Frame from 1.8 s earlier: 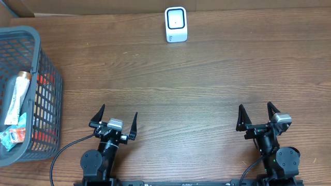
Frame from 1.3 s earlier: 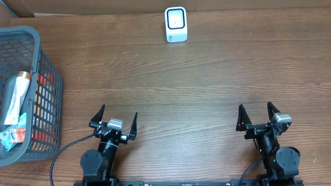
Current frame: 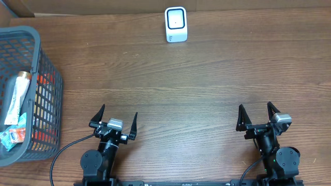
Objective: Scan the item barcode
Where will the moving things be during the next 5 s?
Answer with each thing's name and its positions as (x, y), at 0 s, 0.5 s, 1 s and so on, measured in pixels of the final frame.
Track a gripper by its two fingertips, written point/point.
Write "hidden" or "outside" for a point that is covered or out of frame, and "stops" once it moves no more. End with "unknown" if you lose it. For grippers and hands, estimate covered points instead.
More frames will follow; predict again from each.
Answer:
robot's left gripper: (107, 106)/(134, 113) (106, 106)/(134, 113) (104, 106)/(132, 112) (100, 105)/(129, 109) (102, 89)/(130, 93) (106, 43)/(135, 47) (32, 28)/(64, 20) outside outside/(17, 69) (9, 96)/(32, 83) (26, 104)/(44, 94)

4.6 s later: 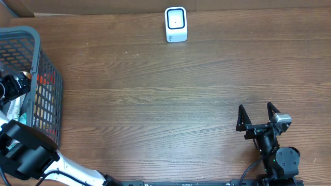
spaghetti pack with red ends: (43, 107) (43, 107) (43, 105) (40, 104) (21, 97) (10, 80) (73, 60) (138, 86) (162, 104) (183, 103) (187, 105)
small orange packet: hidden (20, 135) (20, 135) (21, 137) (25, 139) (27, 141) stops
robot's left gripper: (11, 97)/(33, 84) (28, 105)/(46, 94) (43, 98)/(48, 96) (42, 96)/(43, 95) (3, 77)/(4, 77) outside (77, 41)/(79, 40) (145, 83)/(147, 83) (165, 87)/(166, 86) (185, 92)/(186, 91) (177, 92)/(197, 86)

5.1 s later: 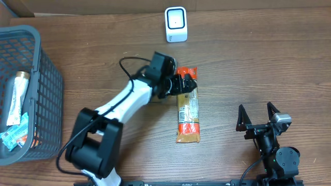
white tube with gold cap: (18, 99) (18, 99) (18, 99) (18, 99) (18, 99) (18, 99) (18, 99) (20, 98) (22, 97) (22, 93) (0, 90)
teal packet: (16, 132) (16, 132) (16, 132) (16, 132) (16, 132) (16, 132) (16, 132) (18, 132) (19, 132) (21, 133) (25, 134)
small orange packet: (27, 141) (27, 141) (27, 141) (27, 141) (27, 141) (27, 141) (27, 141) hidden hidden hidden (36, 148)
robot's left gripper: (173, 90)/(194, 85) (131, 43)/(156, 39) (7, 41)/(38, 23) outside/(2, 65) outside/(16, 73) outside/(14, 81) outside/(20, 83) (8, 95)/(31, 89) (23, 96)/(24, 96) (26, 97)/(26, 96) outside

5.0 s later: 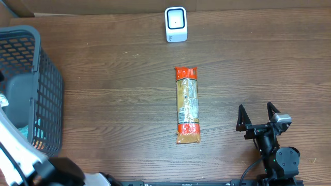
white tube with gold cap: (0, 90) (31, 49) (107, 67) (159, 87) (169, 101) stops
robot's left gripper: outside (32, 47)/(32, 47) (125, 60)/(125, 60) (164, 90)/(164, 91) (157, 98)/(181, 103) (160, 61)/(188, 66) (47, 53)/(80, 39) outside outside/(6, 96) (20, 138)/(31, 114) (20, 146)/(30, 122)

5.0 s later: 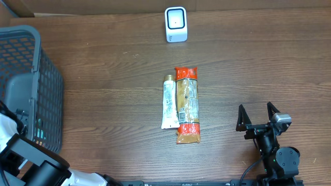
teal packet: (25, 136) (24, 137) (17, 134) (8, 113) (34, 69) (83, 52) (138, 90) (147, 110) stops
robot's left gripper: (20, 146)/(30, 122) (23, 147)/(32, 127) (26, 138)/(26, 137) outside outside (92, 51)/(93, 51) (139, 91)/(140, 91) (132, 102)/(155, 101) (132, 91)/(150, 91) (143, 109)/(143, 109) (146, 103)/(146, 103)

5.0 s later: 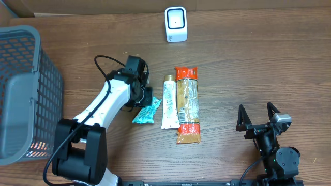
teal packet: (147, 110) (155, 114) (155, 118) stops
robot's left gripper: (146, 103)/(146, 103) (142, 110)/(156, 111) (132, 111)/(155, 113) (116, 52)/(145, 55) (28, 50)/(60, 33) outside outside/(9, 104) (31, 145)/(40, 122) (36, 153)/(44, 133) (37, 154)/(43, 137) (40, 151)/(42, 145)

